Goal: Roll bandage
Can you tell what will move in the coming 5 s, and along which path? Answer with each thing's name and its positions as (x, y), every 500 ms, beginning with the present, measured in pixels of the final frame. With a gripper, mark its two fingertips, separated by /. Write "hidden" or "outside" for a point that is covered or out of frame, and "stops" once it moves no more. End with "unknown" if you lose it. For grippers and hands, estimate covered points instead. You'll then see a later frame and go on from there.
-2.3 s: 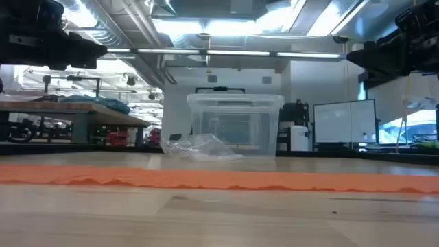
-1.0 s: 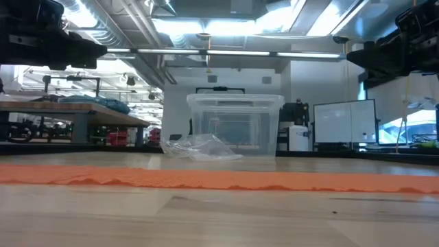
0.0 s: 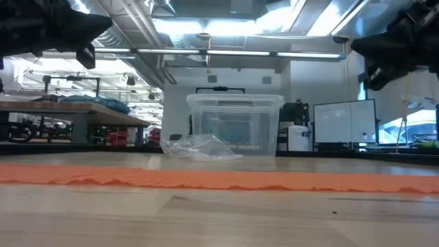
orange bandage: (219, 179) (219, 179) (219, 179) (219, 179) (219, 179) (219, 179) (219, 179) (257, 175) (287, 149) (282, 135) (267, 136)
robot's left gripper: (114, 23)/(114, 23) (121, 4)/(121, 4) (151, 7)/(151, 7) (153, 4)/(153, 4) (153, 3)/(153, 3) (153, 6)/(153, 6) (153, 5)/(153, 5) outside outside outside (282, 2)/outside
robot's right gripper: (354, 45)/(352, 47) (348, 29)/(346, 32) (333, 14)/(332, 17) outside outside outside outside outside outside outside/(330, 2) (313, 39)/(309, 39)

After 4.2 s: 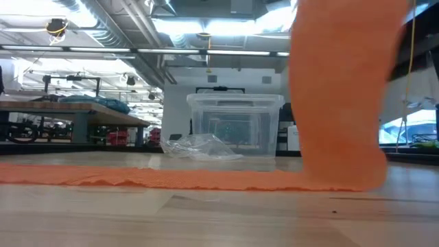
orange bandage: (292, 134) (276, 135) (260, 137) (256, 137) (255, 136) (251, 134) (236, 124) (170, 116) (156, 110) (199, 105) (242, 100)
robot's left gripper: outside outside (281, 9)/outside (275, 21)/(277, 12) (276, 28)/(279, 18) (280, 30)/(280, 29) outside outside outside outside outside
robot's right gripper: outside (325, 18)/(320, 19) (315, 40)/(311, 40) (314, 36)/(310, 37) (310, 38)/(306, 39) (309, 39)/(305, 42) outside outside outside outside outside

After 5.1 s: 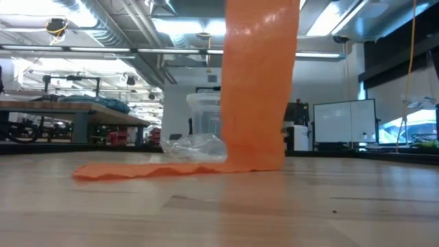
orange bandage: (250, 99) (253, 99) (258, 98) (270, 92) (283, 85) (306, 89) (337, 101) (367, 113) (291, 73) (261, 80) (264, 86)
robot's right gripper: outside outside outside outside outside outside outside outside outside outside (244, 13)/(245, 17)

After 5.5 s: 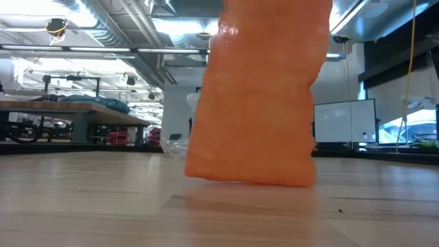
orange bandage: (261, 89) (261, 90) (259, 92) (255, 93) (254, 93) (256, 93) (261, 95) (266, 96) (267, 99) (259, 108) (257, 108)
robot's left gripper: outside outside outside outside outside outside outside outside outside (246, 42)/(246, 42) (245, 43)/(245, 43)
robot's right gripper: (255, 13)/(254, 31) (259, 0)/(258, 22) outside/(267, 3) outside outside/(274, 12) outside/(295, 10) outside/(284, 13) (277, 0)/(284, 17) (282, 29)/(289, 40) (295, 30)/(299, 50) (291, 21)/(299, 45)

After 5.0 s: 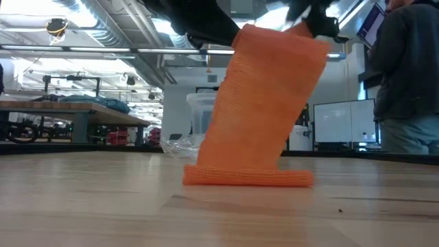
orange bandage: (257, 108) (270, 110) (271, 103) (288, 94) (305, 84) (314, 54) (303, 19) (285, 9) (295, 28) (305, 65) (297, 90)
robot's left gripper: (245, 44)/(245, 43) (245, 43)/(245, 43) (250, 29)/(251, 28) (257, 14)/(257, 13) (257, 13)/(257, 13) (249, 7)/(249, 7) (219, 22)/(218, 21) (191, 2)/(190, 1) outside outside outside
robot's right gripper: (289, 26)/(299, 48) (360, 31)/(358, 54) outside/(388, 16) (340, 41)/(330, 62) (317, 32)/(314, 40) outside outside outside (334, 56)/(337, 56) (344, 9)/(343, 33) outside/(337, 14)

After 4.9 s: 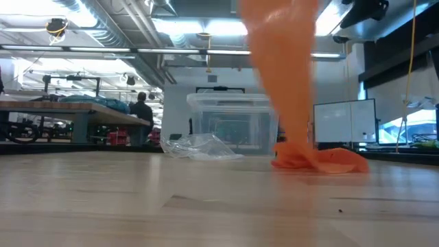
orange bandage: (292, 93) (315, 82) (322, 82) (328, 84) (316, 88) (312, 82) (319, 82) (312, 82) (305, 82) (309, 83) (354, 85)
robot's right gripper: (344, 1)/(342, 25) outside outside outside outside outside outside outside outside outside outside

